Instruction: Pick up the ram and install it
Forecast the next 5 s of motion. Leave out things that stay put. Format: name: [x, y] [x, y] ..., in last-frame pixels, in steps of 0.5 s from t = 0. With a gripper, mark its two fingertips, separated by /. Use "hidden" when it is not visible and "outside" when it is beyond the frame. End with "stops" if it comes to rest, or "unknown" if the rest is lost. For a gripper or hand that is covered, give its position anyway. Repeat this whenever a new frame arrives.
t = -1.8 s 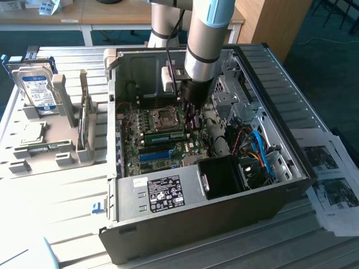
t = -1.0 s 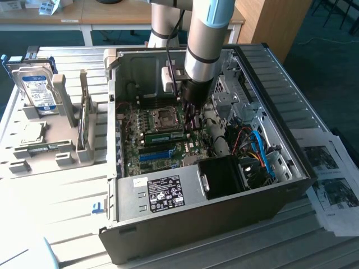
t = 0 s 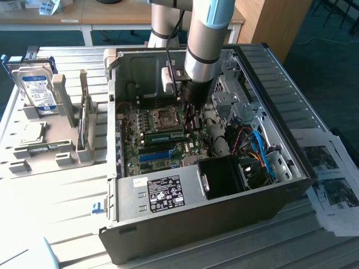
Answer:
gripper: [187, 134]/[186, 132] [187, 133]/[186, 131] [187, 132]/[186, 130] [187, 131]/[186, 129] [187, 130]/[187, 128] [187, 129]/[187, 127] [187, 129]/[187, 127] [187, 129]/[186, 127] [185, 129]/[184, 127] [182, 130]/[181, 128] [178, 130]/[178, 128]

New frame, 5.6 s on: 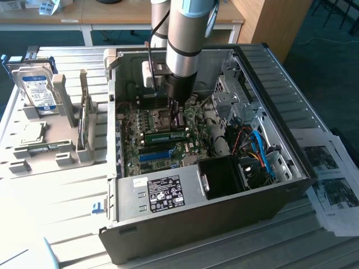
gripper: [173, 131]/[173, 128] [170, 131]/[170, 129] [167, 131]/[167, 129] [164, 132]/[164, 129] stops

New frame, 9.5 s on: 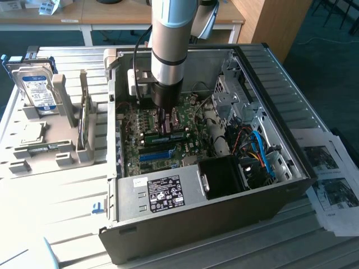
gripper: [163, 136]/[163, 133] [163, 136]/[163, 134] [163, 136]/[163, 134] [163, 136]/[163, 134] [163, 136]/[163, 134] [163, 136]/[163, 133] [163, 133]/[163, 131] [163, 131]/[163, 129] [163, 129]/[163, 127] [163, 127]/[163, 124] [164, 126]/[164, 124]

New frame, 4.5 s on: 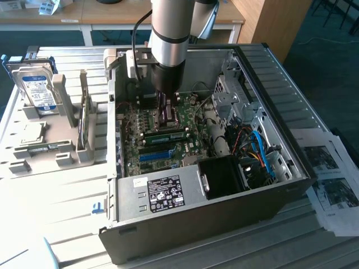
gripper: [163, 127]/[163, 124] [164, 126]/[164, 124] [165, 126]/[165, 124] [166, 125]/[166, 123] [167, 125]/[167, 123] [168, 125]/[168, 122] [169, 124]/[169, 122] [169, 124]/[169, 122] [170, 124]/[170, 121] [171, 123]/[171, 120] [171, 121]/[171, 118]

